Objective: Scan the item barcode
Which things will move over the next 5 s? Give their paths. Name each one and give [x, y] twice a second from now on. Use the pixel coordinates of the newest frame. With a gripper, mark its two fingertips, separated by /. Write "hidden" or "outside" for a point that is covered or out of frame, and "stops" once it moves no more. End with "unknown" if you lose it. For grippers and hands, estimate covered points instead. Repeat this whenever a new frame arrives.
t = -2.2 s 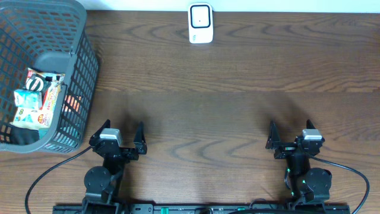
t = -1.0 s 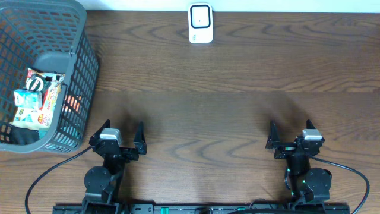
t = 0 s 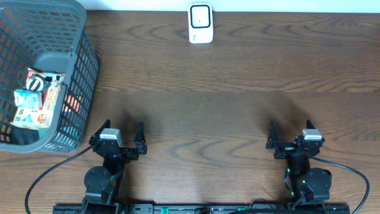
robot's left gripper: [111, 121]/[141, 123] [111, 121]/[141, 123] [130, 122]/[154, 127] [113, 106]/[141, 122] [100, 62]/[140, 72] [11, 31]/[59, 15] outside outside/[17, 76] [8, 100]/[21, 78] [17, 103]/[29, 85] [25, 101]/[32, 90]

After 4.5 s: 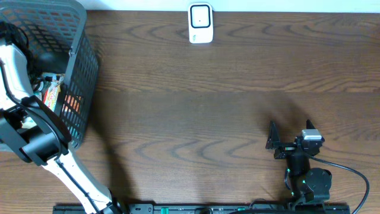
small teal tissue pack: [28, 99] hidden hidden hidden [46, 37] [121, 40] [195, 68] [212, 89] [213, 97] [214, 102] [214, 102]
robot's left gripper: [17, 103]/[29, 85] [25, 101]/[32, 90] [32, 100]/[33, 98] [19, 94]/[20, 92] [9, 56]/[10, 54] [138, 34]/[140, 33] [203, 69]/[206, 69] [203, 88]/[221, 91] [181, 63]/[204, 65] [29, 54]/[58, 37] [17, 110]/[33, 85]

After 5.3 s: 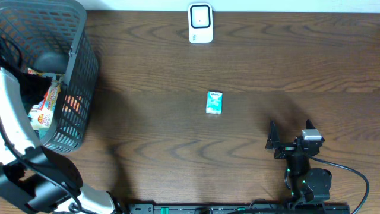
soft mint-green packet: [56, 125] hidden hidden hidden hidden [41, 96] [55, 99] [67, 96] [71, 95] [71, 95] hidden
robot's left gripper: [30, 120]/[44, 96] [49, 135]/[60, 113] [51, 141]/[61, 120] [60, 140]/[63, 135] [46, 126]/[47, 123] [1, 75]/[1, 73] [57, 49]/[57, 47] [19, 71]/[29, 48] [14, 87]/[23, 57] [49, 96]/[54, 69] [71, 100]/[78, 78]

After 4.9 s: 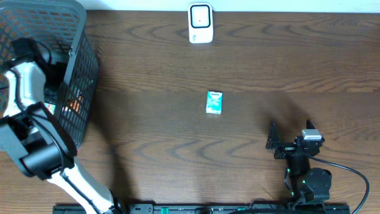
soft mint-green packet: hidden hidden [52, 68] [65, 57] [101, 45] [169, 74] [194, 102] [199, 112] stops
robot's left gripper: [69, 100]/[77, 76] [71, 93]/[72, 88] [41, 78]/[42, 74] [6, 64]/[6, 59] [100, 44]/[103, 41] [174, 70]/[177, 70] [195, 97]/[199, 98] [187, 95]/[205, 99] [181, 113]/[193, 113] [187, 120]/[199, 118] [185, 121]/[196, 118]

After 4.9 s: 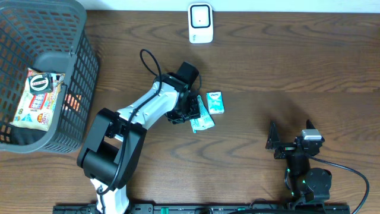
soft mint-green packet: [199, 115] [199, 112] [202, 102] [201, 98] stops
robot's left gripper: [184, 120]/[196, 118] [195, 112]/[196, 112] [200, 97]/[201, 97] [189, 94]/[204, 91] [162, 66]/[181, 61] [34, 60]/[53, 42] outside/[18, 42] [10, 99]/[32, 87] [37, 110]/[58, 101] [43, 109]/[55, 106] [47, 111]/[48, 111]

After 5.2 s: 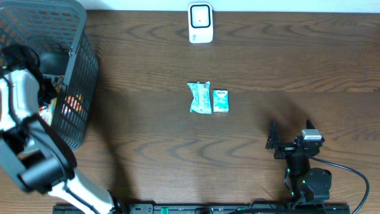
dark box with round white label: hidden hidden [37, 86] [37, 86] hidden hidden hidden hidden [36, 26] [148, 34] [180, 59]
robot's left gripper: [37, 103]/[38, 103] [3, 95]/[25, 78] [10, 72]/[36, 53] [20, 83]/[47, 72] [26, 88]/[52, 78] [27, 92]/[52, 82] [33, 91]/[52, 83] [16, 75]/[36, 65] [22, 30]/[40, 17] [158, 41]/[175, 37] [162, 74]/[180, 71]

